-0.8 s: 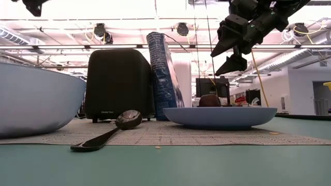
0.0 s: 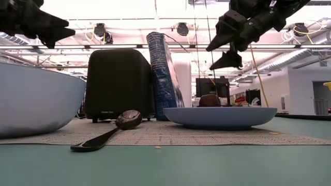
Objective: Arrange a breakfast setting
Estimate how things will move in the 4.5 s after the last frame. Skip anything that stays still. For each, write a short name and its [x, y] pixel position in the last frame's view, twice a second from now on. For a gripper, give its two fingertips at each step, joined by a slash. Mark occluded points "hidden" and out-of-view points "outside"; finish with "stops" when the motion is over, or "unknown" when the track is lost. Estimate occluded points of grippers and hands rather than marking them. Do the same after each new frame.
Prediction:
robot's left gripper: [75, 33]/[69, 25] [82, 47]/[76, 41] [83, 49]/[77, 43] stops
robot's right gripper: [209, 54]/[213, 71] [213, 27]/[211, 40] [244, 8]/[243, 10] [251, 30]/[251, 30] [252, 48]/[252, 48] [253, 59]/[253, 59] stops

